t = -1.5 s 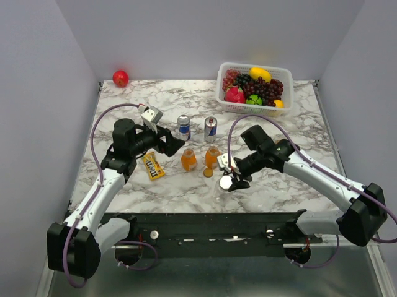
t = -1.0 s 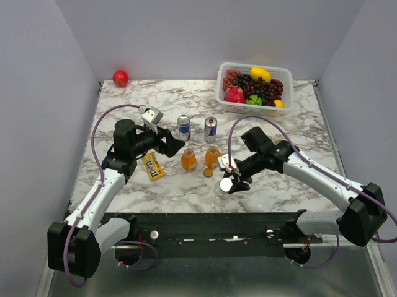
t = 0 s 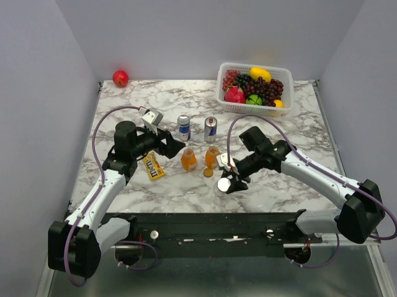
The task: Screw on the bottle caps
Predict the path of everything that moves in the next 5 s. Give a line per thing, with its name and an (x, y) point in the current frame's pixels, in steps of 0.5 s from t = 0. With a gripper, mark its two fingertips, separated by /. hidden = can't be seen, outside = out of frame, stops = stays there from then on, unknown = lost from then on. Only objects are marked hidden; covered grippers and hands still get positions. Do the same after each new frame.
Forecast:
clear jar with silver lid: (221, 190) (221, 191) (221, 191) (221, 192) (221, 191) (220, 190) (221, 188) (224, 180) (225, 176) stops
robot's left gripper: (171, 133)/(185, 143) (171, 134)/(185, 143) (171, 134)/(185, 144) (171, 134)/(185, 143) (171, 134)/(185, 144) (171, 135)/(185, 144) (171, 135)/(185, 144) (187, 150)/(196, 166) (191, 155)/(199, 172) stops
robot's right gripper: (226, 192)/(221, 179) (227, 194)/(222, 181) (227, 194)/(221, 181) (227, 194)/(222, 181) (226, 193)/(221, 180) (224, 192)/(220, 179) (225, 190)/(221, 177) (230, 180)/(228, 167) (229, 178)/(227, 165) stops

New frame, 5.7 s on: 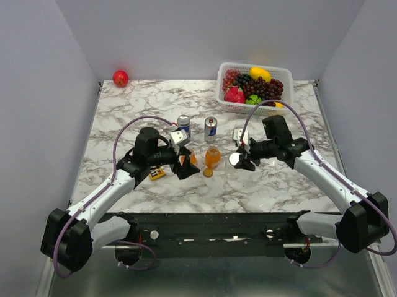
robot's left gripper: (192, 153)/(200, 170) (193, 154)/(201, 170) (193, 154)/(201, 170) (193, 154)/(201, 170) (194, 153)/(202, 169) (198, 157)/(205, 175) (216, 172)/(223, 191) stops
robot's right gripper: (235, 166)/(236, 153) (235, 164)/(237, 152) (236, 163)/(238, 151) (235, 163)/(238, 150) (235, 166)/(238, 148) (239, 170)/(241, 149) (241, 167)/(242, 148) (241, 168)/(239, 148) (237, 169)/(235, 150) (236, 165)/(234, 152) (235, 161)/(233, 148)

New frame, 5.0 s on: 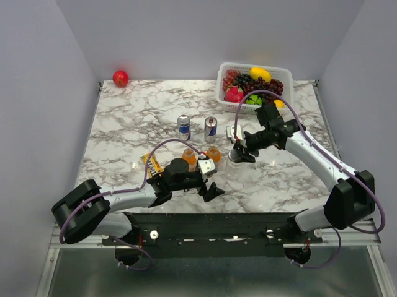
clear jar with silver lid: (234, 163) (234, 165) (234, 166) (234, 165) (233, 165) (233, 165) (233, 165) (235, 166) (236, 170) (237, 179) (235, 172)
robot's left gripper: (218, 172)/(225, 191) (218, 173)/(225, 191) (218, 173)/(225, 191) (218, 173)/(225, 191) (218, 172)/(226, 190) (222, 166)/(231, 184) (226, 165)/(237, 181) (234, 160)/(246, 175) (237, 166)/(245, 181) (238, 176)/(243, 194) (236, 171)/(240, 189)
robot's right gripper: (235, 161)/(234, 149) (237, 166)/(235, 154) (237, 167)/(235, 154) (236, 164)/(235, 152) (236, 164)/(235, 152) (235, 163)/(234, 151) (237, 165)/(236, 153) (238, 165)/(238, 153) (242, 172)/(241, 157) (250, 171)/(249, 148) (243, 152)/(247, 130)

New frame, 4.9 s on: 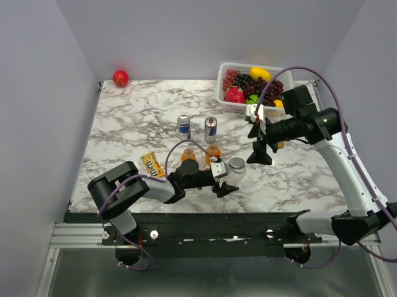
clear jar with silver lid: (235, 173) (234, 168) (234, 170) (233, 171) (231, 171) (229, 170) (224, 169) (220, 174) stops
robot's left gripper: (235, 171)/(239, 188) (236, 167)/(240, 185) (234, 170)/(238, 187) (233, 169)/(237, 187) (231, 170)/(236, 187) (230, 169)/(235, 186) (222, 168)/(225, 186) (216, 172)/(217, 190) stops
robot's right gripper: (247, 160)/(249, 137) (236, 145)/(243, 125) (236, 158)/(243, 137) (239, 160)/(246, 138) (239, 163)/(246, 142) (239, 165)/(246, 144) (243, 161)/(240, 136) (235, 178)/(220, 157) (235, 183)/(222, 164) (232, 183)/(219, 163) (229, 180)/(218, 164)

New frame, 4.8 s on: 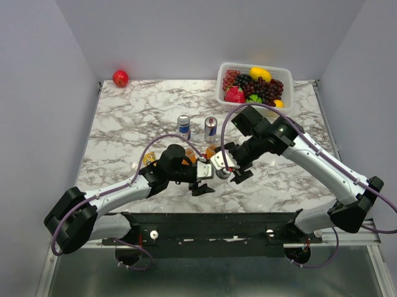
clear jar with silver lid: (219, 175) (219, 175) (215, 171) (212, 168) (212, 175) (213, 180) (213, 179) (212, 175) (209, 171) (208, 169) (209, 165)
robot's left gripper: (216, 172)/(216, 191) (215, 172)/(216, 191) (209, 167)/(213, 185) (204, 162)/(210, 180) (211, 173)/(210, 192) (212, 174)/(210, 193) (212, 174)/(210, 193) (211, 172)/(212, 190) (211, 168)/(213, 186) (210, 166)/(213, 185) (209, 164)/(215, 181)
robot's right gripper: (230, 181)/(218, 163) (227, 179)/(218, 165) (215, 172)/(214, 159) (217, 159)/(220, 141) (228, 175)/(219, 152) (225, 183)/(211, 164) (221, 181)/(212, 168) (215, 174)/(212, 162) (213, 176)/(209, 156) (209, 171)/(205, 155) (205, 164)/(205, 152)

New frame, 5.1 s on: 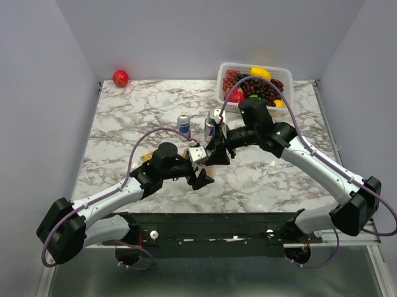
clear jar with silver lid: (209, 165) (212, 160) (238, 128) (243, 130) (246, 131) stops
orange juice bottle: (212, 156) (212, 156) (212, 156) (212, 156) (212, 156) (212, 156) (212, 156) (212, 156) (218, 150) (218, 134) (216, 128)
robot's left gripper: (209, 163)/(215, 180) (206, 158)/(214, 177) (194, 141)/(205, 160) (166, 102)/(181, 117) (164, 102)/(179, 117) (165, 104)/(180, 118) (164, 107)/(179, 122) (164, 107)/(178, 122) (181, 122)/(190, 140) (208, 130)/(213, 148) (215, 127)/(220, 144)
robot's right gripper: (205, 163)/(205, 150) (214, 157)/(216, 145) (239, 124)/(245, 114) (245, 122)/(252, 114) (245, 127)/(252, 119) (244, 123)/(255, 109) (216, 148)/(217, 129) (213, 155)/(212, 139) (214, 152)/(213, 145) (218, 126)/(218, 118) (216, 126)/(216, 119)

